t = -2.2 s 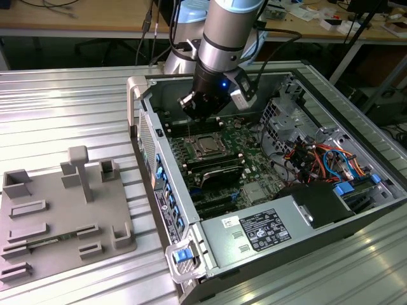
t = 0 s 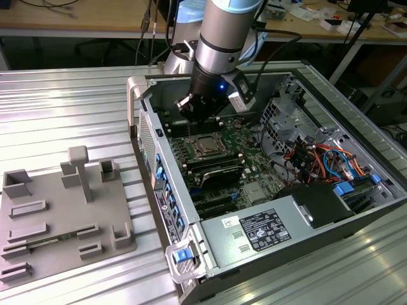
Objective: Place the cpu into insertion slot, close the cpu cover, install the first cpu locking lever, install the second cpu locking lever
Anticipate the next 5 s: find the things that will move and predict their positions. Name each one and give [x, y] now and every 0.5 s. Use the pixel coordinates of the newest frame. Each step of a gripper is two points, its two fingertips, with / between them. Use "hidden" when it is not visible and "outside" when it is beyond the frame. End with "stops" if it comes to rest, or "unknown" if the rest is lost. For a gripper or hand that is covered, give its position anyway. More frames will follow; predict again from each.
metal CPU locking lever: [189, 127] [189, 127] [189, 127] [190, 127] [191, 127] [195, 127] [198, 128] [200, 129] stops
gripper: [198, 127]/[198, 127] [190, 128]/[190, 128] [189, 127]/[188, 127] [187, 122]/[186, 122] [192, 121]/[192, 121] [199, 120]/[199, 120] [202, 120]/[202, 120] [202, 119]/[202, 119] [203, 119]/[202, 119] [204, 119]/[204, 120] [207, 120]/[207, 120]

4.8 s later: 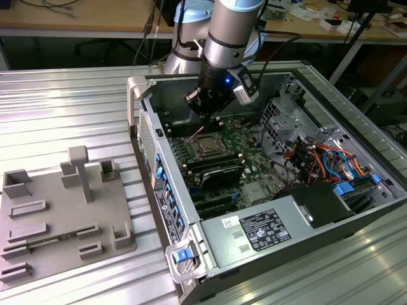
gripper: [206, 120]/[206, 120] [208, 120]/[208, 120] [210, 121]/[210, 122] [211, 122]/[210, 123] [211, 123]/[211, 123] [211, 125]/[211, 125] [212, 126]/[212, 126] stops

